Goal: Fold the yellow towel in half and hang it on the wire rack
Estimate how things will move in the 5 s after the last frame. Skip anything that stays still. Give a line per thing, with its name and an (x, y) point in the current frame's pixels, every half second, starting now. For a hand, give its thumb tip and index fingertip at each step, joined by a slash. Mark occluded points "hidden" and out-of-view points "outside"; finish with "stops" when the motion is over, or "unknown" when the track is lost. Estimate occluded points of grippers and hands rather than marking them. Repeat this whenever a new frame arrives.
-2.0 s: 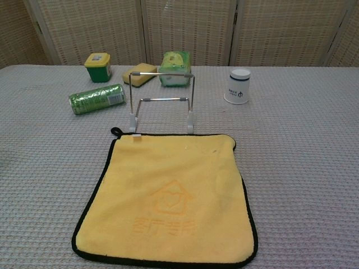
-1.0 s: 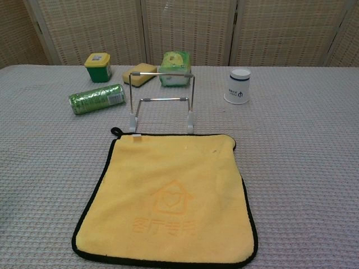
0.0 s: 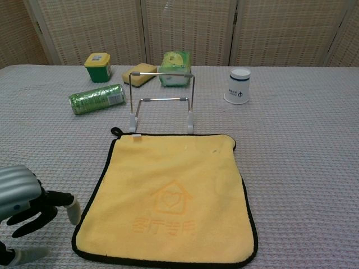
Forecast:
yellow towel with dark backing: (168, 201) (168, 201) (168, 201) (169, 200) (169, 200) (169, 200) (168, 200) (167, 200) (167, 200) (168, 188) (169, 177)
left robot hand: (48, 251)/(76, 224) (63, 252)/(87, 226) (79, 250)/(100, 225) (83, 240)/(97, 221) (85, 235)/(93, 225) (84, 235)/(90, 226) (82, 237)/(88, 228) (81, 239)/(86, 229) (82, 237)/(87, 228) (85, 217)/(90, 208) (84, 193)/(88, 184)
right robot hand: outside outside outside outside outside (291, 228)/(261, 199) (269, 251)/(243, 227) (253, 260)/(234, 242) (243, 258)/(232, 249) (237, 231)/(230, 225) (242, 213)/(236, 207)

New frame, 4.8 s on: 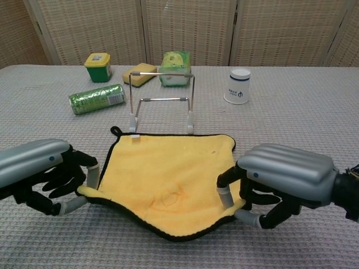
yellow towel with dark backing: (168, 180) (171, 173) (171, 168) (172, 163) (172, 160) stops
left robot hand: (87, 198)/(92, 189) (79, 186)/(83, 177) (92, 167)/(96, 158) (105, 150)/(108, 141) (107, 145)/(114, 134) (102, 139)/(115, 122) (83, 132)/(100, 101) (62, 131)/(80, 97) (55, 131)/(74, 96) (54, 130)/(72, 95) (50, 131)/(69, 95)
right robot hand: (235, 213)/(229, 208) (251, 212)/(245, 206) (239, 182)/(234, 176) (227, 155)/(224, 149) (221, 146)/(219, 141) (219, 142)/(217, 137) (220, 138)/(217, 133) (220, 138)/(209, 120) (227, 133)/(208, 101) (238, 134)/(224, 113) (242, 146)/(230, 129)

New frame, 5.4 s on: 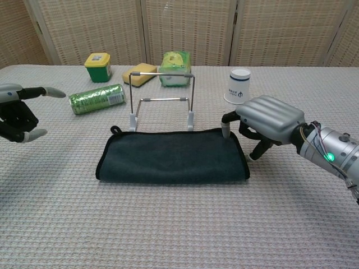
yellow towel with dark backing: (173, 157) (173, 157) (173, 157) (173, 157) (171, 157) (162, 141) (169, 95) (169, 62) (160, 57) (158, 64) (158, 73)
left robot hand: (47, 132)/(65, 96) (43, 132)/(62, 96) (43, 133)/(62, 98) (43, 134)/(63, 99) (40, 135)/(60, 100) (38, 132)/(58, 96) (31, 133)/(51, 97) (24, 135)/(46, 99) (20, 136)/(42, 99) (13, 139)/(36, 102) (3, 143)/(27, 106)
right robot hand: (243, 159)/(227, 137) (238, 152)/(223, 134) (241, 148)/(231, 134) (245, 162)/(229, 147) (236, 160)/(221, 147) (225, 115)/(211, 102) (200, 48)/(189, 35) (182, 6)/(170, 0) (174, 1)/(159, 0) (165, 9)/(150, 3) (158, 21)/(145, 9)

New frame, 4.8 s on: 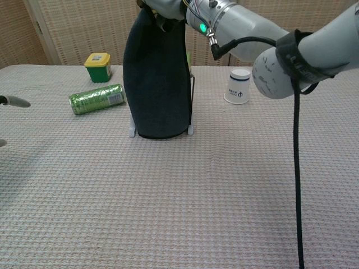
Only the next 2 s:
yellow towel with dark backing: (158, 71) (158, 81) (158, 96) (158, 99) (158, 99)
left robot hand: (7, 142)/(30, 105) (2, 143)/(26, 106) (4, 142)/(26, 105) (1, 128)/(21, 90) outside
right robot hand: (158, 20)/(144, 8) (160, 23)/(144, 7) (165, 25)/(140, 1) (187, 33)/(160, 4) (288, 52)/(263, 16)

